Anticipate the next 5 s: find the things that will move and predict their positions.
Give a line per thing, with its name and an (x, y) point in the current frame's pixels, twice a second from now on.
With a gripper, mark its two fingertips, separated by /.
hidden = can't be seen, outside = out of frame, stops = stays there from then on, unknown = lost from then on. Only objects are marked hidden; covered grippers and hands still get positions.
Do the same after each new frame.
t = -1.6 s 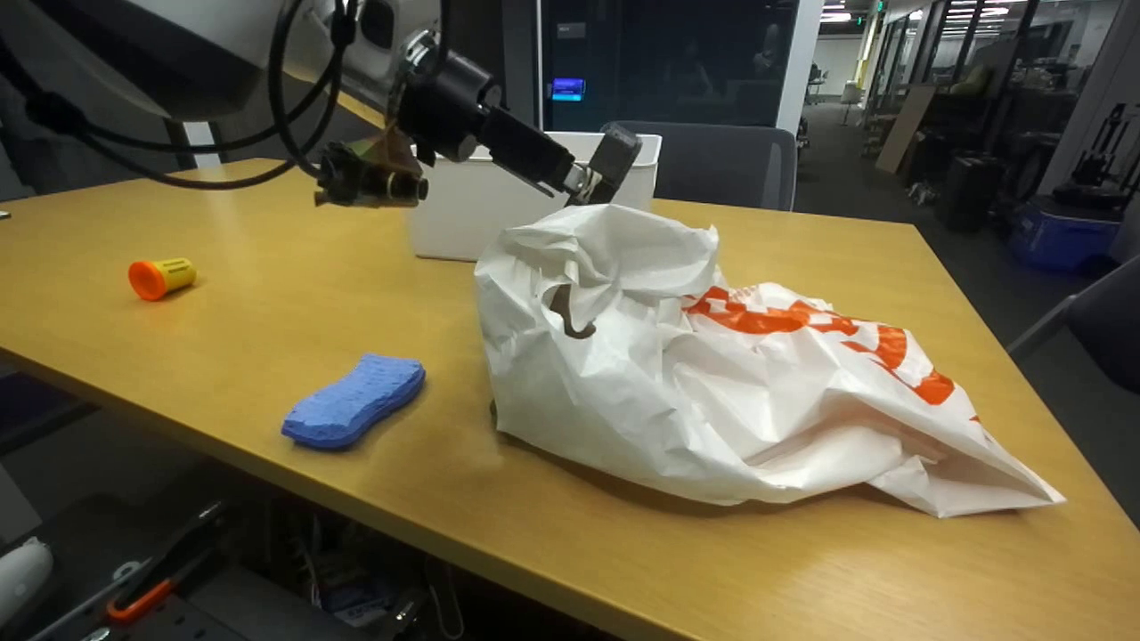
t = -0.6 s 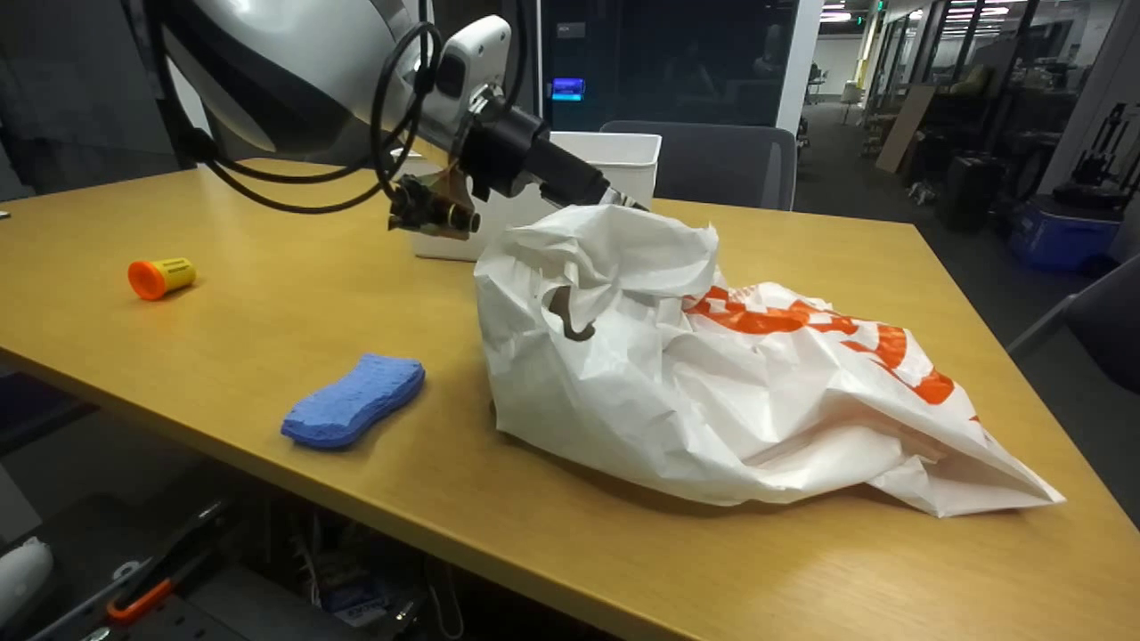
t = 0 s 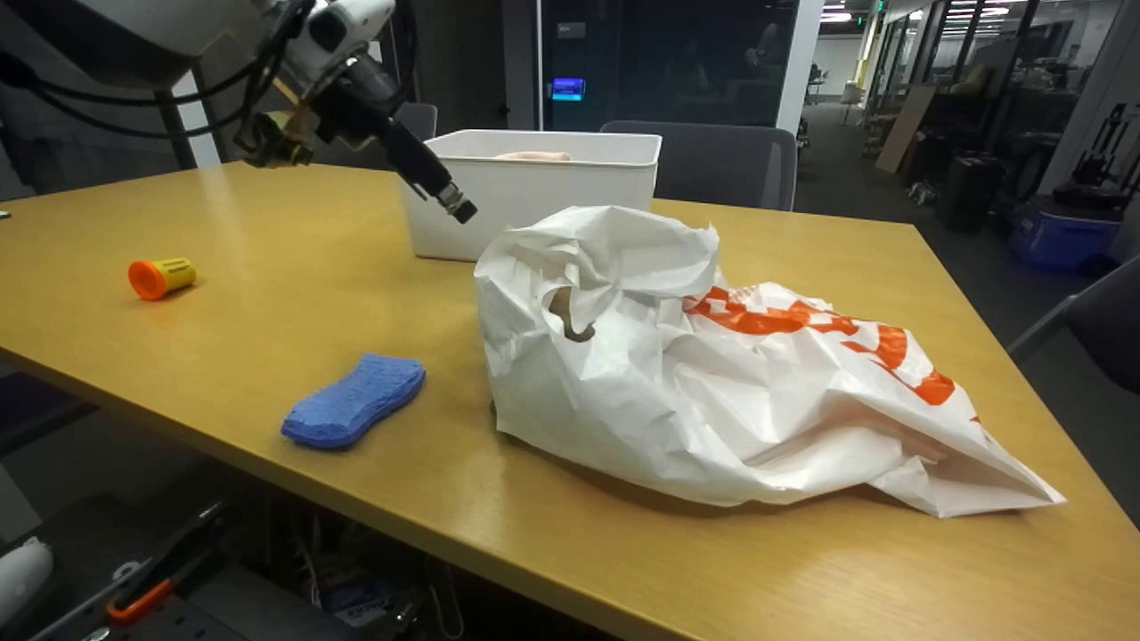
yellow tub with orange lid: (160, 278) (160, 278) (160, 278) (160, 278) (160, 278) (160, 278) (161, 278) (162, 276) (162, 274) (181, 269) (279, 252)
gripper: (473, 216)/(463, 209) (324, 214)/(304, 199) (248, 243)/(212, 222) (166, 271)/(113, 246) (136, 304)/(79, 294) (149, 290)/(59, 282) (184, 282)/(100, 276) (192, 277)/(119, 265) (211, 284)/(154, 274) (206, 282)/(177, 276) (289, 217)/(263, 214)

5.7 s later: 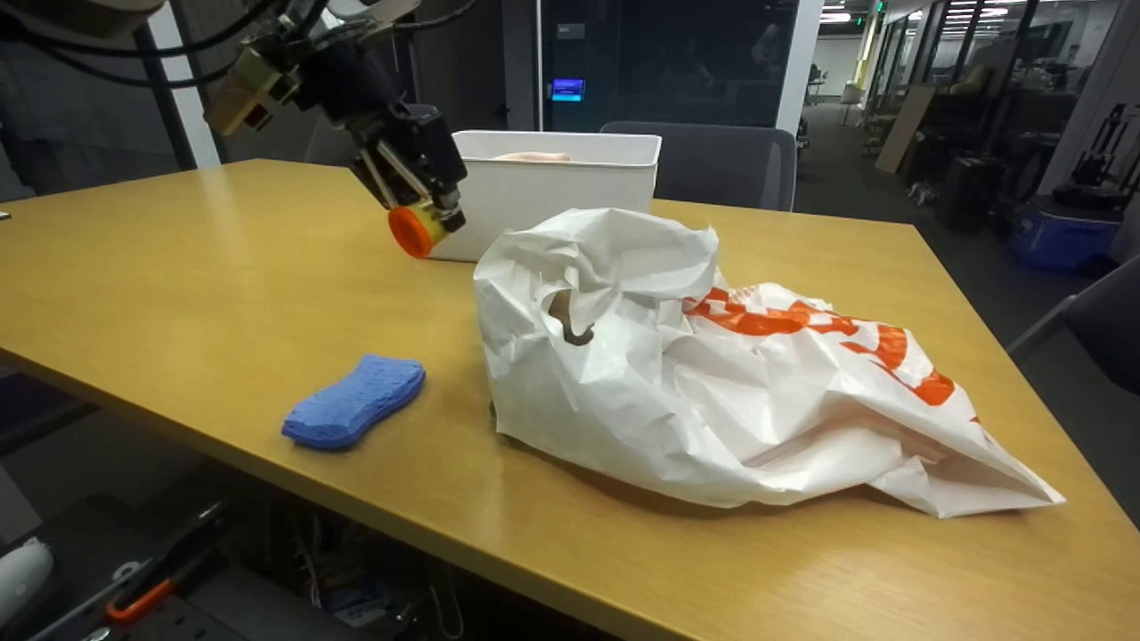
yellow tub with orange lid: (422, 226) (528, 221) (570, 283) (573, 302) (577, 322) stops
blue sponge: (354, 401) (354, 401) (354, 401) (354, 401) (354, 401) (354, 401) (354, 401) (354, 400) (354, 399) (354, 396) (346, 357)
brown plush animal: (563, 313) (563, 314) (563, 317) (552, 319) (541, 320) stops
gripper: (461, 230)/(439, 237) (580, 219)/(558, 234) (618, 267)/(598, 281) (647, 277)/(614, 299) (576, 262)/(541, 274) (468, 278)/(434, 272) (391, 334)/(355, 315) (383, 350)/(341, 330) (401, 394)/(360, 370) (415, 415)/(382, 393) (404, 384)/(392, 378)

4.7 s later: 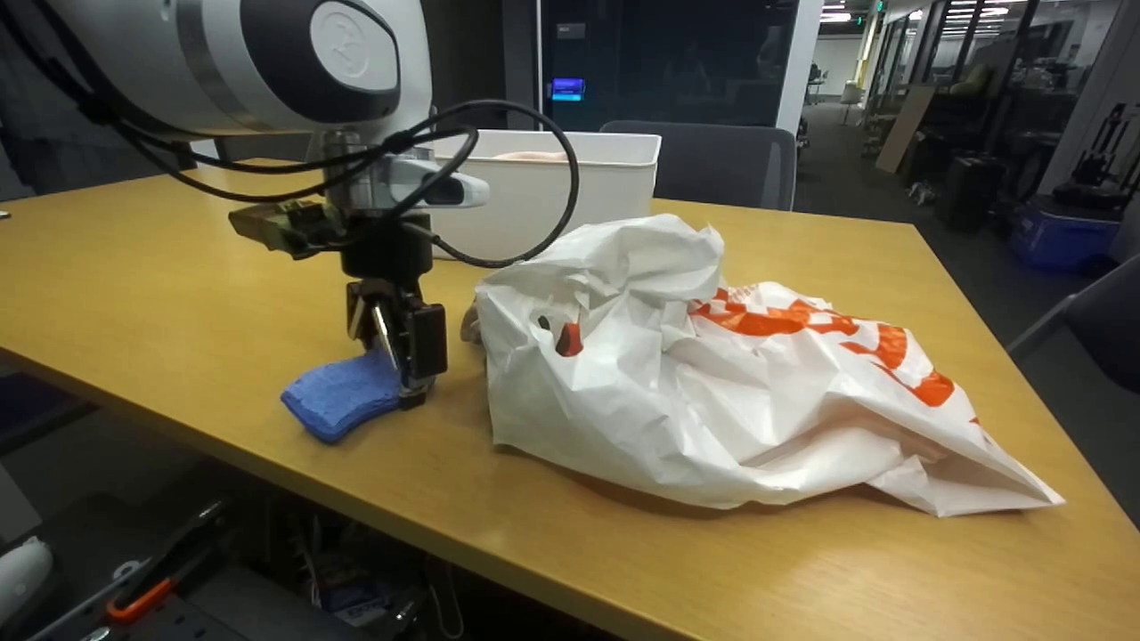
blue sponge: (353, 392) (348, 339) (406, 271) (466, 234) (522, 257) (560, 277) (574, 296) (587, 315) (591, 328) stops
brown plush animal: (540, 320) (540, 320) (540, 320) (540, 320) (540, 320) (538, 322) (533, 326) (528, 331) (525, 333) (520, 336) (504, 335)
white plastic bag with orange print: (729, 372) (727, 370) (727, 370) (727, 370) (727, 370) (730, 372) (739, 377) (749, 382) stops
gripper: (414, 413)/(385, 394) (396, 361)/(388, 358) (437, 267)/(432, 268) (537, 226)/(532, 230) (565, 242)/(560, 246) (623, 279)/(618, 282) (673, 309)/(649, 323) (633, 263)/(583, 290) (568, 261)/(518, 272) (521, 314)/(470, 309) (497, 320)/(467, 316)

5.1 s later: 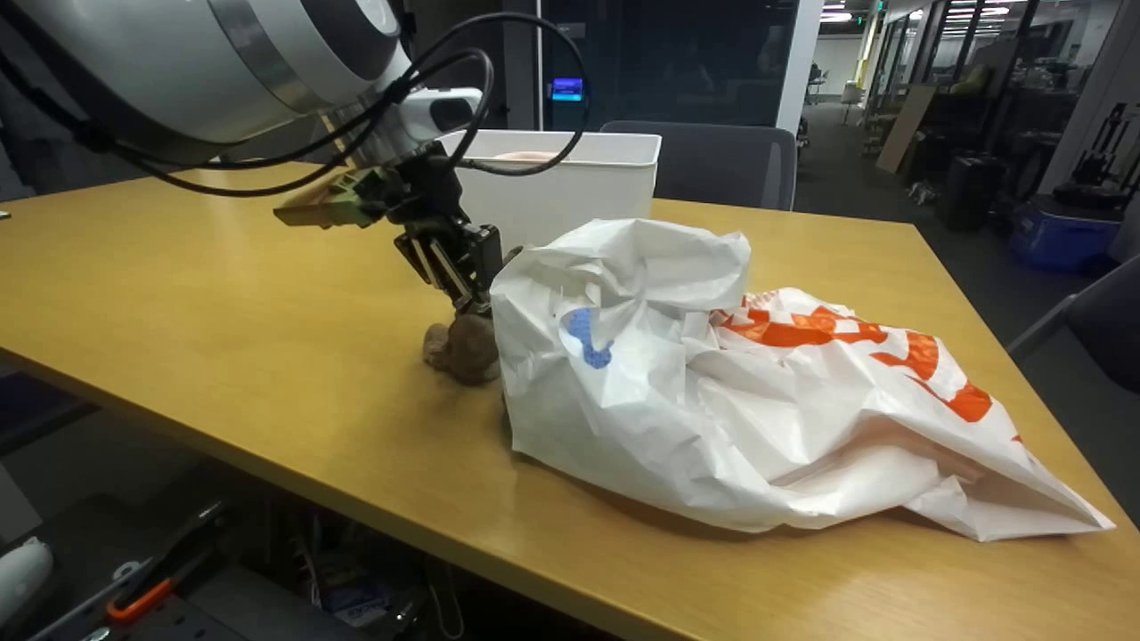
blue sponge: (590, 329) (590, 329) (590, 329) (590, 329) (590, 329) (590, 330) (598, 344) (644, 373) (656, 364) stops
brown plush animal: (499, 335) (493, 308) (529, 258) (568, 223) (568, 203) (551, 192) (567, 249) (608, 302) (617, 317) (607, 329) (598, 335)
white plastic bag with orange print: (753, 385) (753, 385) (753, 385) (753, 385) (753, 385) (753, 385) (759, 388) (795, 397) stops
dark green soft item: hidden (540, 410) (540, 410) (540, 410) (540, 410) (540, 410) (542, 411) (562, 424) (571, 425) stops
gripper: (492, 317)/(470, 314) (478, 296)/(474, 295) (513, 238)/(510, 238) (559, 210)/(557, 210) (551, 186)/(549, 185) (533, 168)/(531, 167) (559, 232)/(557, 231) (615, 285)/(612, 285) (627, 278)/(604, 282) (627, 242)/(582, 252) (530, 216)/(482, 211)

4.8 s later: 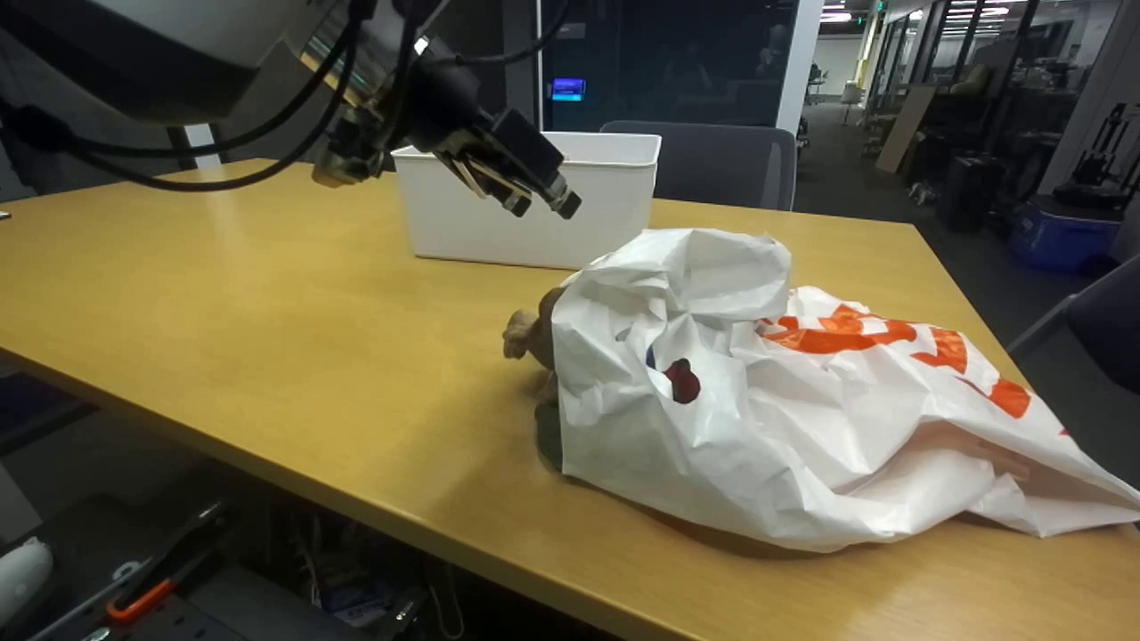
yellow tub with orange lid: (682, 377) (682, 377) (682, 377) (682, 377) (682, 377) (681, 378) (679, 379) (644, 371) (581, 347) hidden hidden
blue sponge: (652, 360) (652, 360) (652, 360) (652, 360) (652, 360) (651, 360) (648, 361) (613, 352) (549, 329) hidden hidden
brown plush animal: (598, 335) (598, 335) (598, 335) (598, 335) (598, 335) (598, 334) (595, 333) (570, 325) (500, 302) (448, 281) (444, 273)
white plastic bag with orange print: (803, 395) (803, 395) (803, 395) (803, 395) (803, 395) (802, 396) (800, 397) (761, 383) (639, 340) (537, 303) (523, 288)
gripper: (572, 210)/(526, 211) (506, 261)/(457, 246) (532, 291)/(480, 281) (559, 278)/(507, 279) (578, 280)/(525, 284) (597, 303)/(549, 305) (586, 313)/(569, 314) (537, 311)/(536, 311) (447, 280)/(446, 279) (403, 200)/(402, 200) (442, 70)/(442, 70)

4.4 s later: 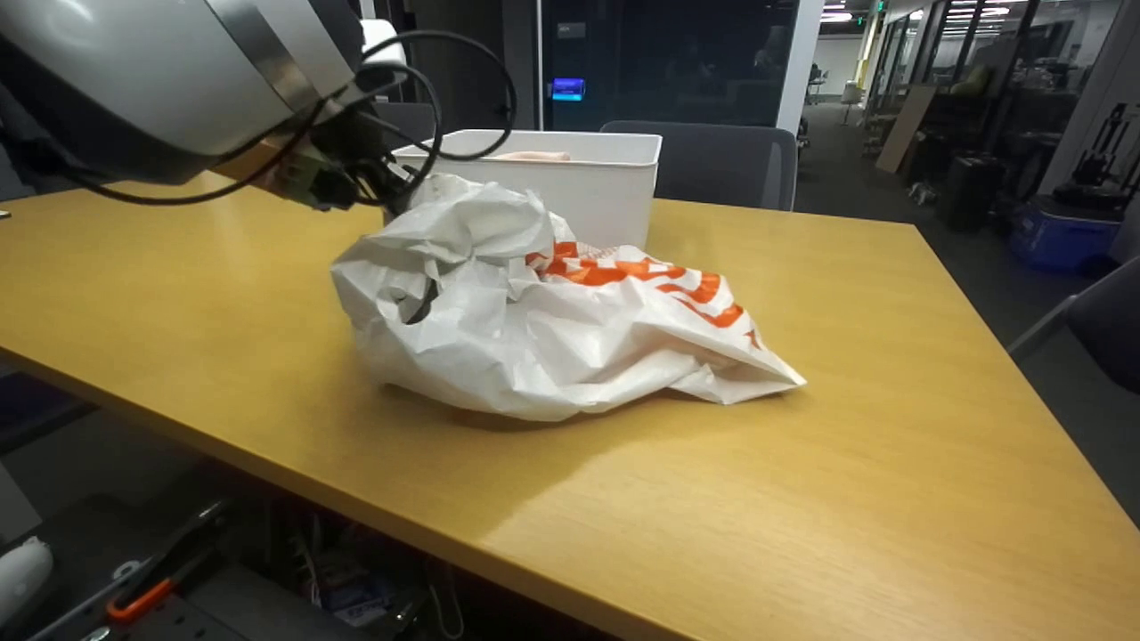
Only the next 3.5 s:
brown plush animal: (449, 283) (445, 275) (442, 266) (438, 258) hidden hidden hidden hidden
white plastic bag with orange print: (540, 306) (526, 291) (512, 276) (498, 262) (485, 271) (469, 281) (450, 291) (444, 291)
gripper: (404, 220)/(403, 220) (436, 101)/(435, 101) outside (441, 69)/(440, 69) (390, 146)/(388, 146) (363, 169)/(322, 169) (311, 118)/(239, 123) (301, 95)/(223, 99)

